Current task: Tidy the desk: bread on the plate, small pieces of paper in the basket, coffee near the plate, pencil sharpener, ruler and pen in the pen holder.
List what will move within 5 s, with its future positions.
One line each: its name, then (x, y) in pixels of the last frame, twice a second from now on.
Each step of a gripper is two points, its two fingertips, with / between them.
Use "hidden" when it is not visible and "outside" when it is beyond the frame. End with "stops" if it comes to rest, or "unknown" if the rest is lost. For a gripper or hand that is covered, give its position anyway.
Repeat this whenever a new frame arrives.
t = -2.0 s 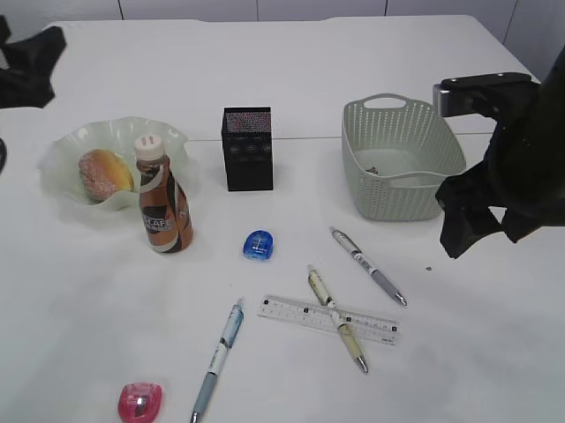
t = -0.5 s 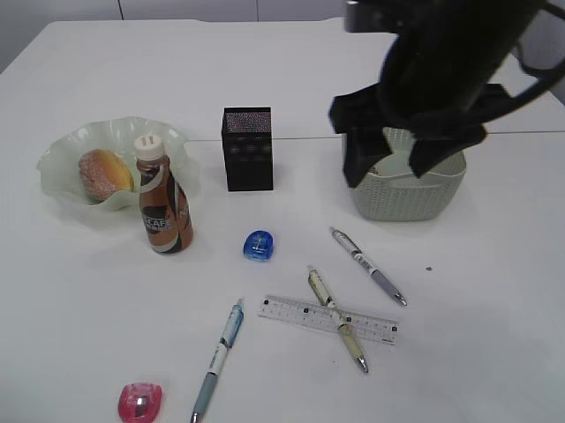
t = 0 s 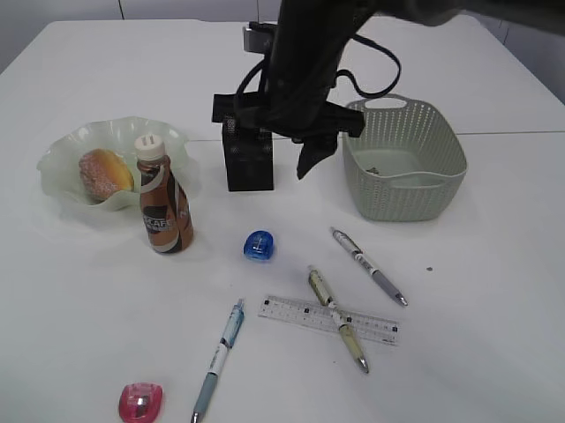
robot's right gripper: (253, 171)/(297, 173) (224, 194)/(260, 203) (230, 221)/(265, 229) (233, 227)/(268, 234) (232, 227)/(267, 234) (231, 214)/(266, 220) (239, 234)/(274, 239) (244, 232)/(279, 238) (243, 242)/(277, 247) (245, 251)/(277, 256) (249, 252)/(272, 255)

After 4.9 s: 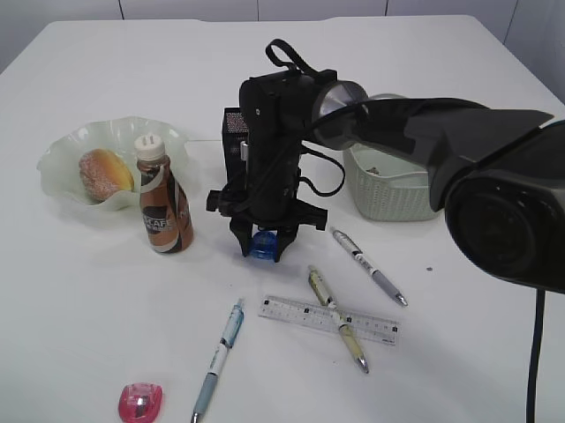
blue pencil sharpener: (263, 245) (258, 200) (261, 155) (304, 114) (295, 91) (279, 91) (267, 89) (256, 88) (246, 86) hidden hidden
robot's right gripper: (249, 253)/(272, 256) (234, 216)/(257, 217) (249, 159)/(273, 158) (297, 116)/(316, 120) (281, 91)/(296, 98) (267, 85)/(280, 91) (245, 94)/(259, 99) (235, 100)/(250, 102) (235, 97)/(253, 100) (236, 99)/(259, 104) (283, 117)/(312, 120)

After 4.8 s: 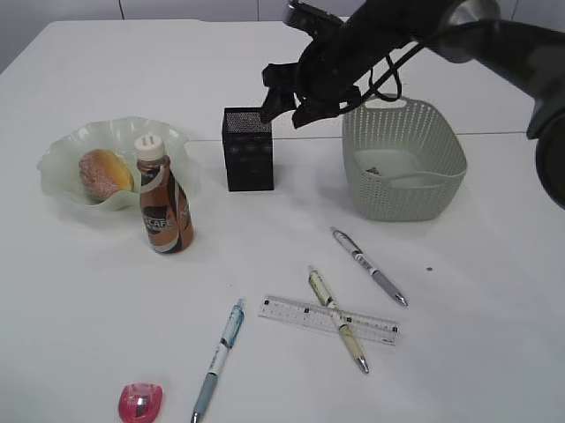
robot's left gripper: outside outside outside outside outside outside outside/(21, 329) (81, 360)/(122, 359) (98, 417)/(140, 414) (110, 399)/(165, 393) (110, 416)/(166, 409)
robot's right gripper: (261, 116)/(287, 121) (296, 95)/(328, 96) (324, 101)/(361, 100) (395, 144)/(438, 137) (480, 251)/(525, 235) (518, 244)/(563, 229) stops

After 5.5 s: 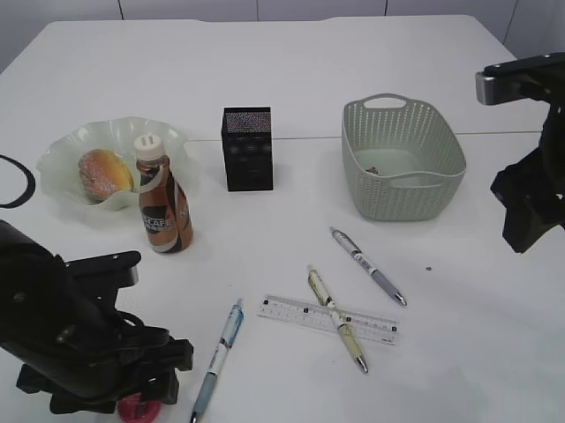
pink pencil sharpener: (139, 403) (139, 403) (137, 404) (135, 406) (131, 406) (163, 300) hidden (189, 104) (220, 85) (238, 89) hidden
robot's left gripper: (122, 410)/(174, 402) (127, 410)/(178, 402) (122, 419)/(164, 414) (120, 420)/(154, 417) (122, 417)/(154, 415) (164, 269)/(193, 272) (192, 156)/(219, 166) (183, 98)/(208, 98) (215, 81)/(237, 80) (235, 85)/(256, 84) (240, 110)/(260, 109)
robot's right gripper: (519, 243)/(563, 227) (520, 243)/(563, 227) (520, 243)/(563, 227) (520, 243)/(563, 227) (520, 243)/(563, 227) (518, 241)/(562, 225) (518, 240)/(561, 224) (515, 237)/(558, 222) (507, 228)/(550, 213) stops

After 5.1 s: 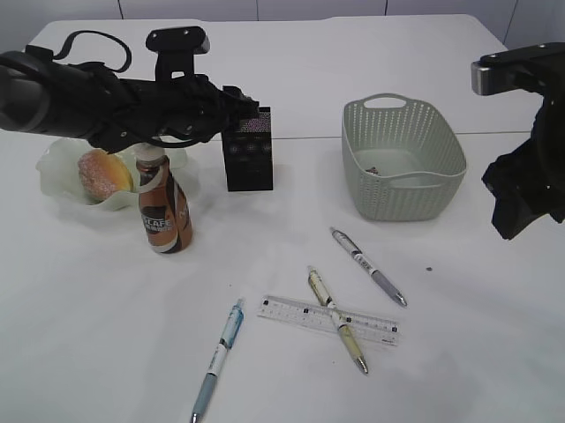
robot's left gripper: (240, 111)/(259, 111) (240, 112)/(261, 112) (238, 111)/(265, 111) (222, 89)/(251, 90) (136, 67)/(170, 71) (88, 108)/(125, 116) (61, 132)/(100, 143) (7, 160)/(48, 170) outside outside outside
robot's right gripper: (507, 228)/(550, 213) (507, 228)/(550, 213) (507, 228)/(550, 213) (507, 228)/(549, 213) (507, 228)/(549, 213) (507, 228)/(549, 213) (504, 243)/(547, 229) (496, 245)/(539, 233) (450, 267)/(489, 248) (380, 259)/(414, 236) (347, 254)/(365, 224)

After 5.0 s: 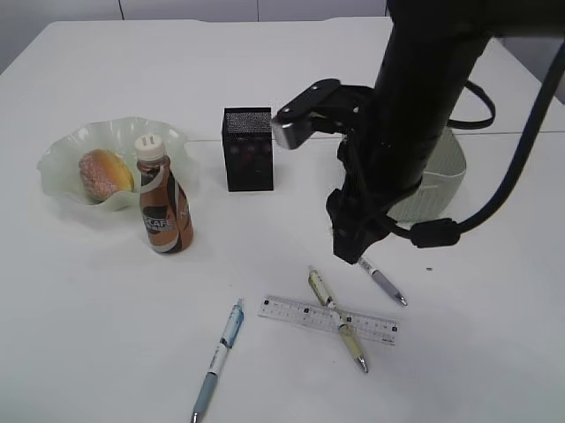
clear plastic ruler: (328, 320) (328, 320) (328, 320) (328, 320) (328, 320) (329, 320) (329, 319) (329, 318) (324, 290) (315, 235) (303, 152)
robot's right gripper: (347, 254)/(365, 224) (304, 297)/(309, 260) (295, 322)/(300, 286) (296, 321)/(301, 286) (297, 325)/(302, 290) (299, 335)/(306, 301) (302, 334)/(308, 304) (303, 329)/(307, 309) (298, 305)/(301, 285) (285, 241)/(292, 221) (291, 146)/(303, 133)

